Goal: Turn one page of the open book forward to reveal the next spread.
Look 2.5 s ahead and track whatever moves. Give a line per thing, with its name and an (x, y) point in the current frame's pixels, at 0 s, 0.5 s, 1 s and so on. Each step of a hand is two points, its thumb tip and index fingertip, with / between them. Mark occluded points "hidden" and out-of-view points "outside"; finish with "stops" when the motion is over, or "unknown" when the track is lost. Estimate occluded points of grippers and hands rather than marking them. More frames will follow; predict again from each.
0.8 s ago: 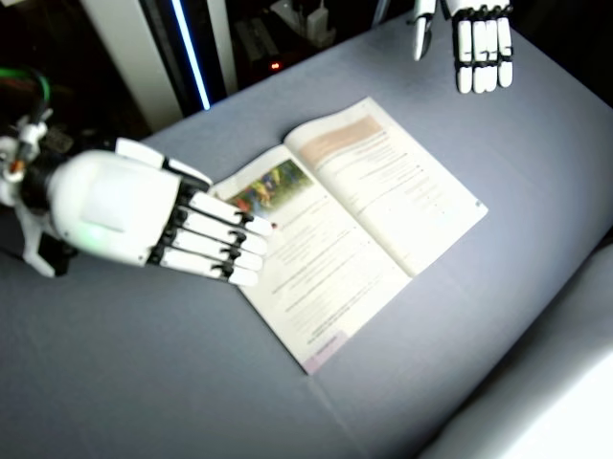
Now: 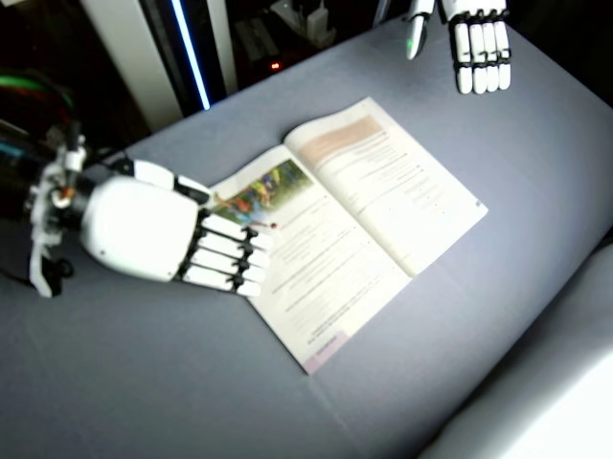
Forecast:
printed book page: (297, 252) (300, 251) (328, 224) (365, 198) (395, 179) (395, 176)
left robot hand: (213, 198)/(272, 244) (207, 207)/(262, 251) (248, 177)/(304, 216) (299, 142)/(346, 167) (360, 73)/(394, 82) (395, 8)/(428, 17)
right robot hand: (410, 58)/(466, 93) (411, 62)/(463, 97) (412, 62)/(464, 96) (418, 55)/(480, 88) (432, 44)/(507, 74) (440, 41)/(513, 72)

